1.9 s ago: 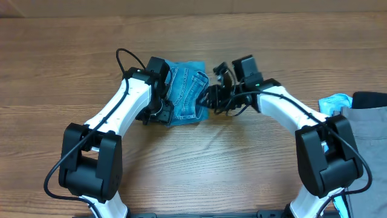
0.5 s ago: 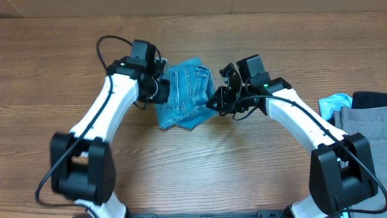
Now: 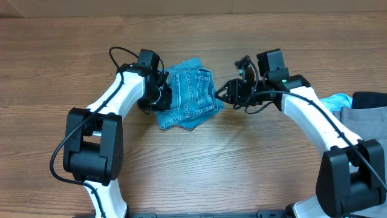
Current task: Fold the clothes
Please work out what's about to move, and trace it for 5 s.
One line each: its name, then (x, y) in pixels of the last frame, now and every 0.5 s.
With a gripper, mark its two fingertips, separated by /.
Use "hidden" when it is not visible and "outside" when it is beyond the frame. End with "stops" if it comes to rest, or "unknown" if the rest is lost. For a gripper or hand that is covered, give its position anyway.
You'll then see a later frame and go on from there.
folded blue jeans: (186, 94) (185, 94) (184, 94) (184, 94) (189, 96) (196, 99) (196, 99) (197, 99) (199, 99) (166, 76) (99, 69)
robot's left gripper: (166, 108)/(168, 108) (166, 98)/(178, 98) (157, 91)/(170, 91) (153, 86)/(169, 86) (152, 107)/(166, 106) (150, 101)/(166, 100) (156, 96)/(171, 96) (157, 97)/(179, 95) (182, 100)/(187, 98) (166, 90)/(169, 89) (77, 65)/(79, 63)
robot's right gripper: (214, 95)/(221, 97) (205, 117)/(205, 117) (216, 126)/(217, 126) (203, 75)/(203, 75) (211, 99)/(211, 99) (225, 95)/(225, 95) (209, 125)/(209, 125) (208, 125)/(208, 125) (208, 126)/(208, 126) (220, 119)/(221, 119) (227, 119)/(227, 119)

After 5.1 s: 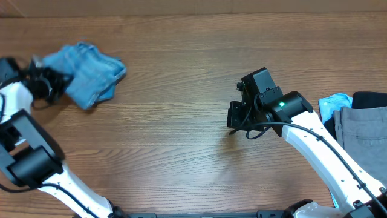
folded blue jeans: (84, 74) (75, 84) (75, 84) (80, 82) (82, 77) (82, 76) (81, 77) stops
robot's left gripper: (71, 79)/(72, 76) (52, 118)/(56, 97) (56, 72)/(57, 72) (102, 89)/(102, 88) (109, 72)/(111, 69) (52, 63)/(56, 61) (56, 92)/(65, 88) (73, 96)/(73, 96) (76, 96)/(78, 95) (99, 95)/(101, 94) (68, 75)/(81, 71)
robot's right gripper: (228, 121)/(228, 121) (228, 120)/(228, 121) (227, 119)/(228, 119) (227, 119)/(227, 119) (227, 119)/(228, 120) (227, 120)/(228, 120) (229, 124)/(230, 124) (229, 123)/(229, 123) (229, 124)/(229, 124) (228, 122)/(228, 123) (227, 111)/(230, 111)

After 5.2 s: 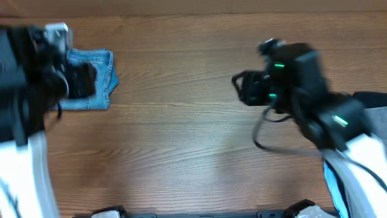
robot's left gripper: (73, 79)/(100, 78) (69, 125)/(114, 127) (69, 124)/(115, 126) (69, 124)/(115, 126) (70, 125)/(115, 127) (70, 125)/(115, 127) (70, 125)/(115, 127) (68, 123)/(114, 125) (99, 103)/(139, 116) (122, 131)/(154, 144) (126, 130)/(156, 143)
robot's right gripper: (236, 76)/(251, 76) (272, 91)/(308, 87) (257, 112)/(289, 103) (294, 98)/(335, 95) (303, 121)/(337, 126) (283, 127)/(312, 132) (282, 126)/(310, 131) stops

